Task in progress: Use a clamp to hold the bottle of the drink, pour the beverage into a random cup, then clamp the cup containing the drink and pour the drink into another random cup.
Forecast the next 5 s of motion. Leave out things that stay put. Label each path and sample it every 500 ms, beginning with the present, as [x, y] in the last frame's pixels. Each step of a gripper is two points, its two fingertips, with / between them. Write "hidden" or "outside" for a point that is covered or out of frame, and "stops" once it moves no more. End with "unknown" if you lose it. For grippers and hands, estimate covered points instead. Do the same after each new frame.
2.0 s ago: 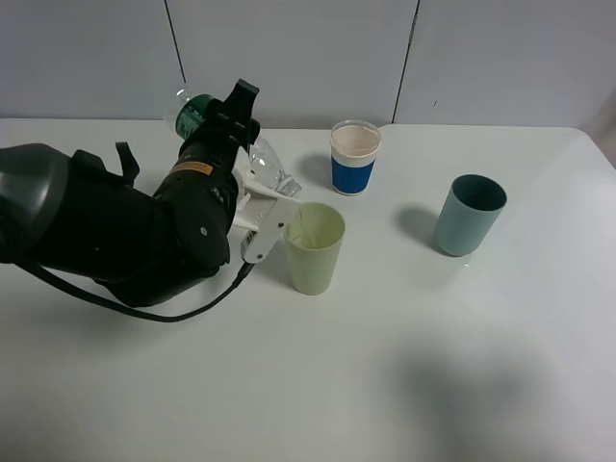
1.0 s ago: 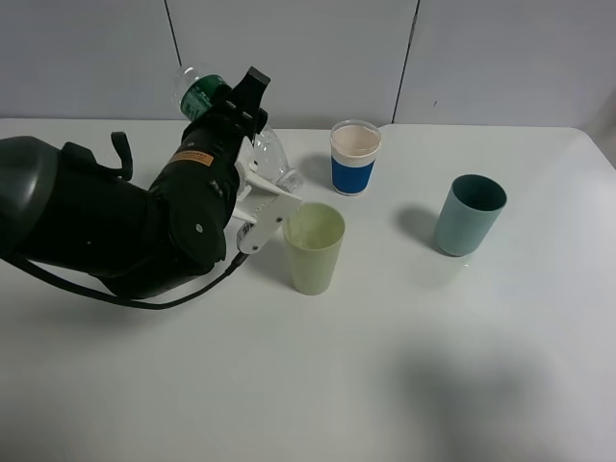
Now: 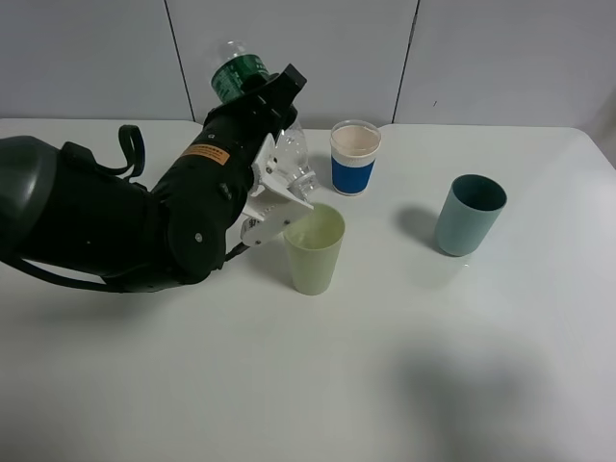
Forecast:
clear plastic bottle with green label: [264, 114] [243, 122] [200, 132] [143, 128] [105, 129] [82, 154] [73, 181] [83, 201] [96, 212] [108, 223] [114, 230]
left gripper: [269, 85]/[229, 106] [233, 95]/[221, 137] [176, 117]/[207, 162] [120, 128]/[180, 148] [89, 136]/[151, 136] [65, 160]/[130, 159] [54, 186]/[119, 184] [63, 206]/[125, 204] [76, 218]/[135, 217] [89, 230]/[146, 230] [91, 235]/[154, 239]

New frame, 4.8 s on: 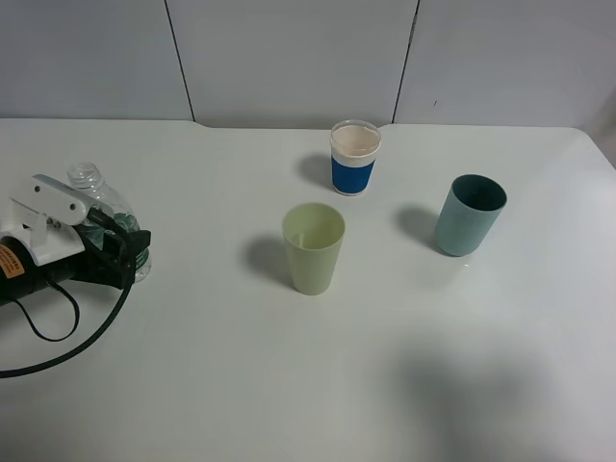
left gripper: [96, 236]/[151, 237] [86, 233]/[158, 241] [74, 231]/[163, 244] outside outside outside outside outside outside outside outside

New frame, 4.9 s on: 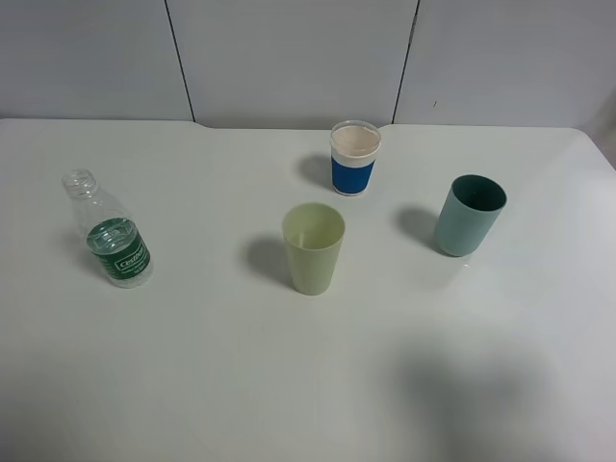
right gripper: outside outside outside outside [552, 162]/[554, 154] [402, 202]/[404, 195] [366, 242]/[370, 234] [354, 283]/[358, 276] [329, 313]/[334, 306] [298, 311]/[322, 290] [281, 293]/[334, 250]

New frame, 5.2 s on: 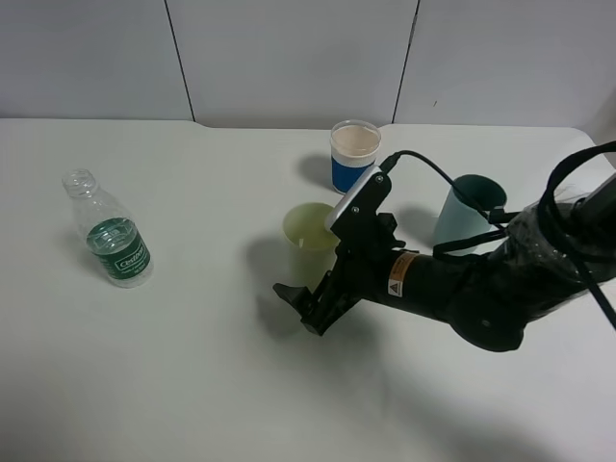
light green plastic cup: [313, 247] [313, 247] [313, 247] [313, 247] [313, 247] [313, 247] [311, 246] [302, 245] [300, 245] [308, 213] [331, 170]
right gripper: [274, 288]/[337, 240] [272, 284]/[336, 236] [269, 280]/[335, 233] [270, 279]/[335, 232] [270, 277]/[335, 232] [272, 284]/[336, 239] [264, 273]/[328, 233] [266, 263]/[321, 233] [268, 262]/[320, 234] [273, 231]/[328, 203] [294, 190]/[352, 166]

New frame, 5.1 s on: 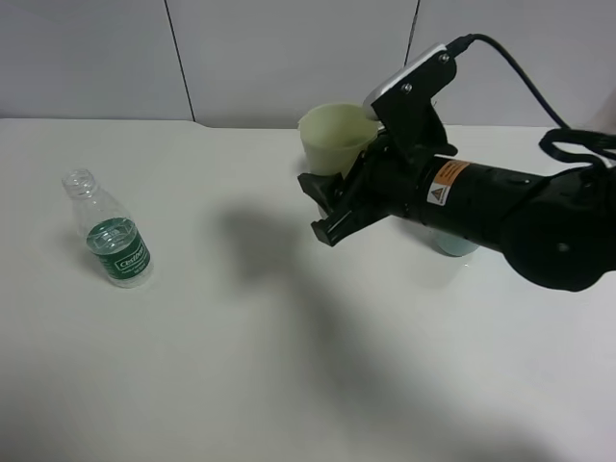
light green plastic cup: [338, 160] [419, 125] [447, 75] [423, 81] [412, 86] [411, 85] [412, 81] [413, 76] [416, 74] [419, 71] [423, 68]
right gripper: [299, 180]/[358, 157] [375, 135]/[439, 117] [404, 89]/[466, 73] [387, 95]/[440, 67] [379, 104]/[424, 68] [380, 109]/[419, 66] [384, 109]/[415, 61] [388, 109]/[413, 56] [391, 108]/[412, 51] [394, 106]/[411, 47] [398, 104]/[412, 43]

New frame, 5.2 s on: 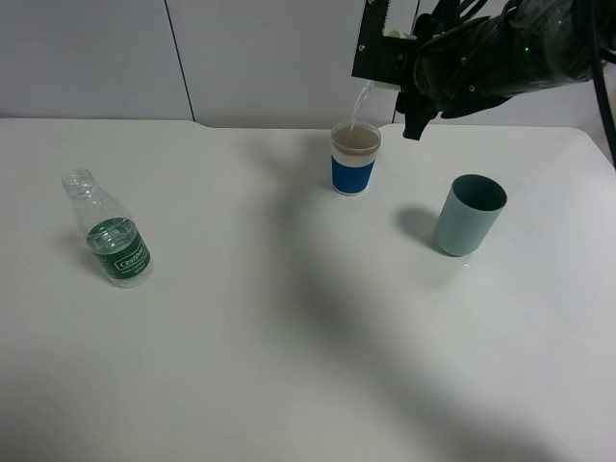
light green plastic cup: [425, 66] [426, 66] [424, 67] [419, 67] [418, 67] [420, 67] [419, 60] [378, 47] [305, 43] [242, 98] [258, 109]
right gripper: [400, 102]/[413, 41] [403, 102]/[412, 40] [403, 102]/[408, 41] [402, 103]/[402, 42] [406, 104]/[398, 43] [414, 104]/[396, 44] [394, 96]/[411, 37] [344, 63]/[391, 30] [263, 39]/[327, 24] [199, 123]/[269, 99] [211, 130]/[281, 106]

